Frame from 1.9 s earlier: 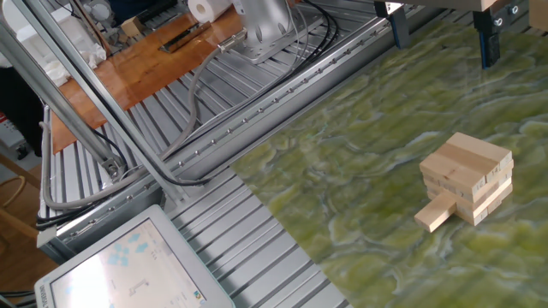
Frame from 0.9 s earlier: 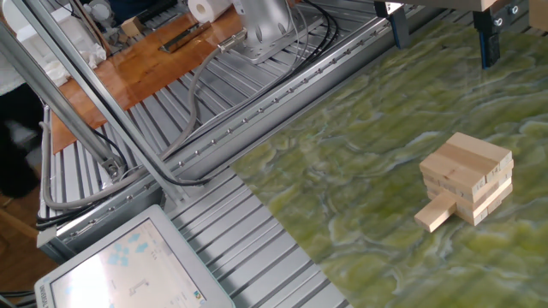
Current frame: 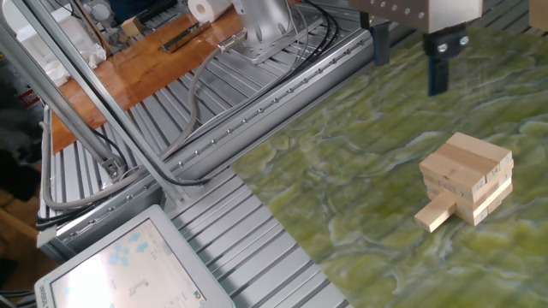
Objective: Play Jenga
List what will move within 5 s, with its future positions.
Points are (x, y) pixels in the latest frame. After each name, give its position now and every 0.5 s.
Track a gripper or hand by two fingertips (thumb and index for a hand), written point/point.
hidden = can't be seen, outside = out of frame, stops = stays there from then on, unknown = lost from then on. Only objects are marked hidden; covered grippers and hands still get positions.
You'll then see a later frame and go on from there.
gripper: (405, 78)/(401, 76) (401, 82)/(398, 80) (400, 79)/(396, 77) (437, 67)/(432, 65) (446, 57)/(441, 55) (431, 60)/(426, 59) (433, 64)/(428, 63) (433, 64)/(428, 62) (424, 67)/(419, 65) (415, 68)/(411, 67) (415, 70)/(411, 69)

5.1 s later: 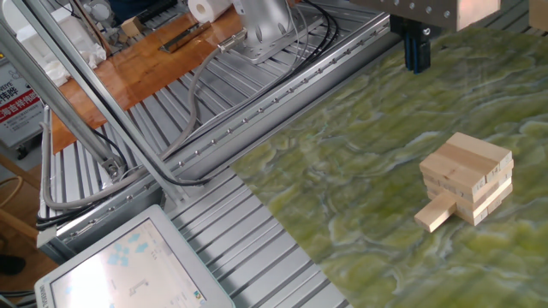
gripper: (415, 70)/(411, 68) (416, 71)/(411, 69) (409, 76)/(404, 74) (405, 80)/(400, 79) (406, 79)/(401, 77) (414, 78)/(409, 76) (400, 105)/(396, 103) (383, 151)/(379, 148) (382, 186)/(378, 183) (388, 203)/(378, 195) (398, 214)/(386, 204)

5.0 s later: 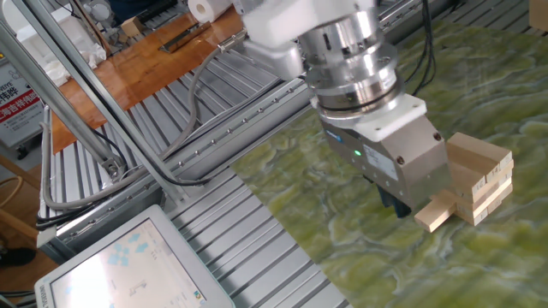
gripper: (399, 214)/(388, 205) (421, 211)/(396, 193) (423, 213)/(398, 195) (430, 215)/(404, 198) (430, 216)/(404, 199) (426, 220)/(401, 203) (430, 222)/(404, 205) (429, 221)/(416, 212) (431, 223)/(418, 214) (430, 220)/(417, 212) (426, 221)/(413, 213)

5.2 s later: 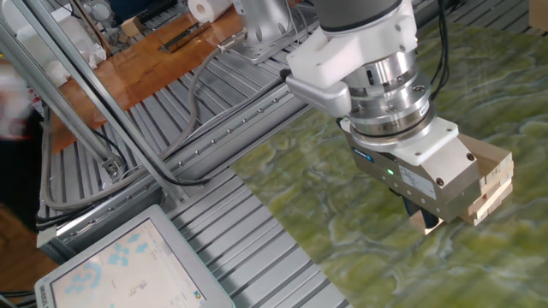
wooden Jenga block: (438, 210) (438, 211) (438, 211) (438, 211) (438, 211) (438, 211) (436, 213) (431, 216) (427, 220) (423, 223) (419, 226)
small orange basketball: hidden hidden hidden hidden (112, 79) (142, 68) (157, 69) (161, 70) (165, 70) (168, 69) (171, 67)
red, white and blue net: (13, 111) (107, 110) stops
brown wooden stand: hidden hidden hidden hidden hidden hidden (73, 32) (108, 31) (126, 26) (133, 25) (134, 26)
human hand: outside (101, 91)/(106, 99) (97, 62)/(106, 71) (72, 39)/(80, 48) (95, 45)/(103, 55) (121, 46)/(129, 56) (113, 31)/(121, 41) (126, 22)/(137, 30) (136, 9)/(147, 17) (145, 11)/(152, 23) (161, 20)/(167, 33)
gripper: (425, 223)/(412, 214) (424, 224)/(411, 216) (424, 224)/(411, 215) (423, 225)/(410, 217) (423, 225)/(410, 216) (424, 224)/(412, 216) (422, 226)/(410, 217) (418, 230)/(406, 221) (414, 233)/(402, 224) (411, 236)/(399, 227) (407, 238)/(395, 229)

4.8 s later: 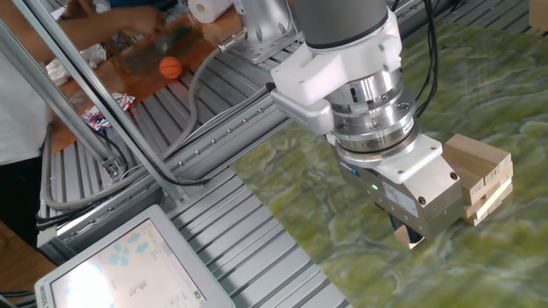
wooden Jenga block: (421, 224) (414, 229) (410, 230) (405, 232) (401, 234) (397, 239) (397, 241) (397, 241) (397, 241) (395, 238) (391, 233)
human hand: (159, 15)/(165, 29) (164, 27)/(170, 39) (152, 21)/(158, 33) (137, 13)/(144, 25) (132, 10)/(139, 22) (140, 12)/(147, 24) outside outside outside outside outside
gripper: (409, 237)/(397, 228) (403, 242)/(391, 233) (399, 246)/(387, 236) (394, 246)/(382, 236) (388, 247)/(376, 237) (385, 253)/(373, 243) (385, 255)/(373, 245) (384, 254)/(373, 244) (385, 254)/(373, 244) (385, 254)/(373, 244) (380, 248)/(368, 239)

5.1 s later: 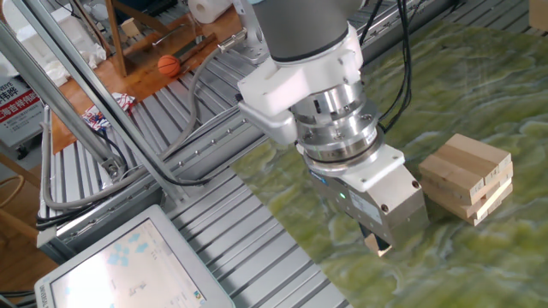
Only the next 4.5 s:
wooden Jenga block: (390, 232) (384, 218) (380, 195) (382, 179) (384, 165) (389, 159) (394, 151) stops
gripper: (378, 245)/(366, 236) (369, 226)/(358, 219) (366, 204)/(355, 198) (370, 187)/(359, 182) (372, 175)/(362, 170) (378, 168)/(368, 163) (382, 161)/(372, 156) stops

